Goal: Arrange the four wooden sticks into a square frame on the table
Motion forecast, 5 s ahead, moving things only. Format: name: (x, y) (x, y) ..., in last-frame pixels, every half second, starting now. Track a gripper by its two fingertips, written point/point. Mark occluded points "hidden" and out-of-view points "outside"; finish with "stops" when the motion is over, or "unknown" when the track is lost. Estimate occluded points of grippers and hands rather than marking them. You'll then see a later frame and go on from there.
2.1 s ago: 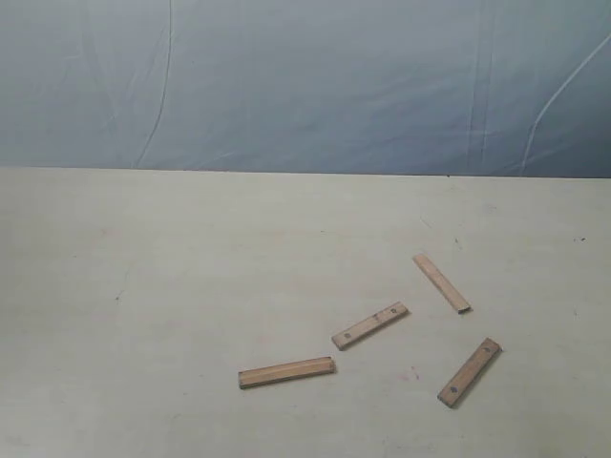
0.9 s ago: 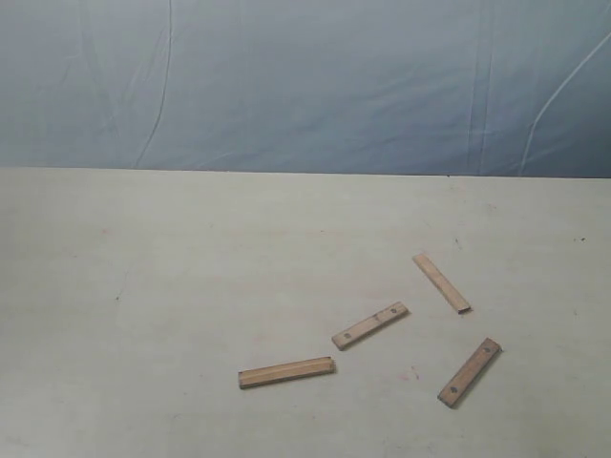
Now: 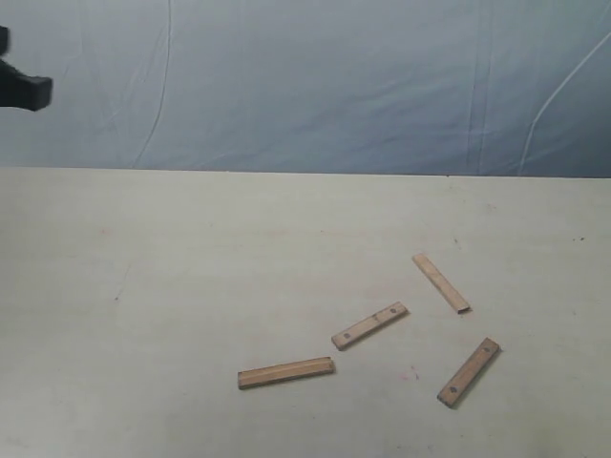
thick plain wooden stick: (286, 372) (286, 372) (286, 372) (286, 372) (281, 370) (323, 365) (367, 363) (367, 369) (321, 353) (283, 336) (281, 332)
light wooden stick with two dots: (370, 325) (370, 325) (370, 325) (370, 325) (370, 325) hidden hidden (371, 327) (339, 319) (314, 313) hidden
robot's left gripper: outside (164, 223)/(170, 227) (282, 332)/(300, 382) (273, 355)/(296, 399) (281, 367)/(292, 383) (344, 339)/(337, 360) (371, 352)/(356, 367) (378, 362)/(362, 374) (307, 329)/(289, 335) (289, 333)/(271, 333) (301, 301)/(251, 308)

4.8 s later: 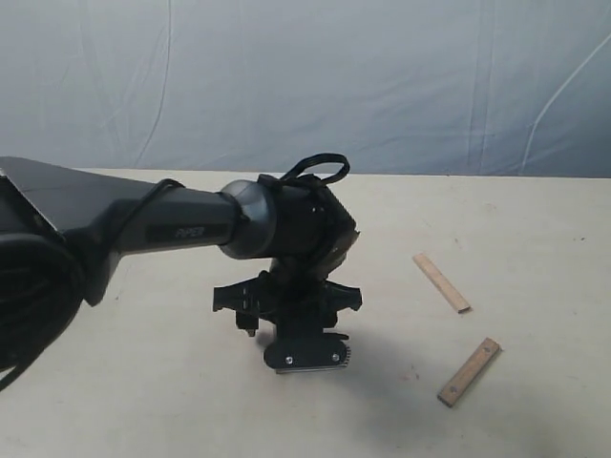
thin plain wooden stick: (442, 282) (442, 282) (442, 282) (442, 282) (442, 282) (442, 282) (442, 282) (442, 282) (439, 282) (429, 274) (392, 279)
robot's left gripper: (303, 331)/(253, 332) (148, 234)/(148, 235) (36, 239)/(36, 239) outside outside outside outside stops
robot's right gripper: outside outside outside outside outside outside (463, 227)/(497, 216) (423, 273)/(456, 264) (422, 293)/(453, 284) (427, 285)/(442, 282) (351, 297)/(369, 293)

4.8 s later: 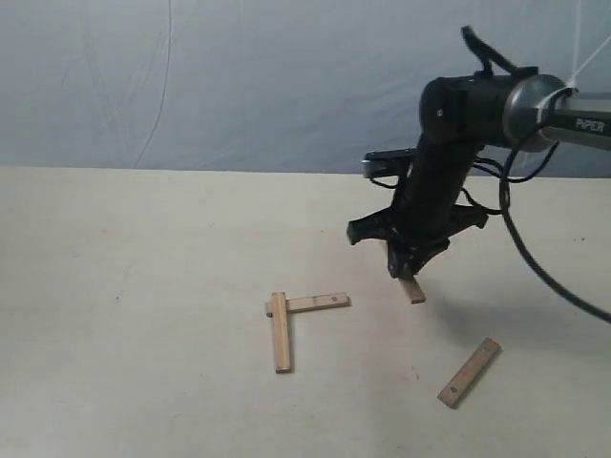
thick plain wooden stick: (281, 332) (277, 333) (273, 334) (297, 330) (334, 322) (395, 333) (420, 358) (378, 341) (306, 299) (279, 311) (278, 314)
light wooden stick with two dots: (308, 304) (306, 305) (304, 306) (319, 299) (341, 288) (389, 297) (410, 320) (381, 306) (327, 270) (310, 289) (310, 292)
thin plain wooden stick: (401, 271) (374, 296) (347, 321) (362, 316) (397, 296) (445, 297) (462, 318) (428, 312) (369, 291) (343, 309) (342, 311)
darker wooden stick with two dots: (470, 372) (470, 372) (470, 372) (470, 372) (470, 372) (470, 372) (470, 371) (425, 351) (350, 322) (316, 338) (317, 340)
robot's right gripper: (388, 274)/(405, 272) (317, 323)/(336, 320) (327, 327)/(345, 324) (322, 329)/(340, 326) (363, 299)/(379, 292) (437, 306)/(449, 294) (447, 316)/(458, 305) (452, 333)/(461, 321) (358, 293)/(374, 290) (329, 317)/(347, 316) (321, 319)/(358, 318)

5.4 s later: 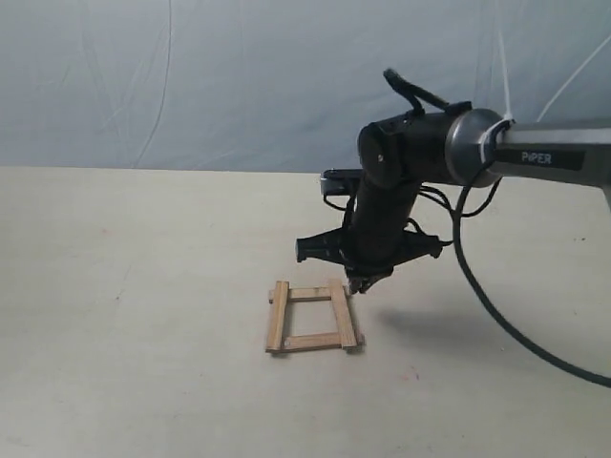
robot's right gripper: (347, 292)/(355, 292) (579, 330)/(579, 330) outside outside outside outside outside outside outside outside outside

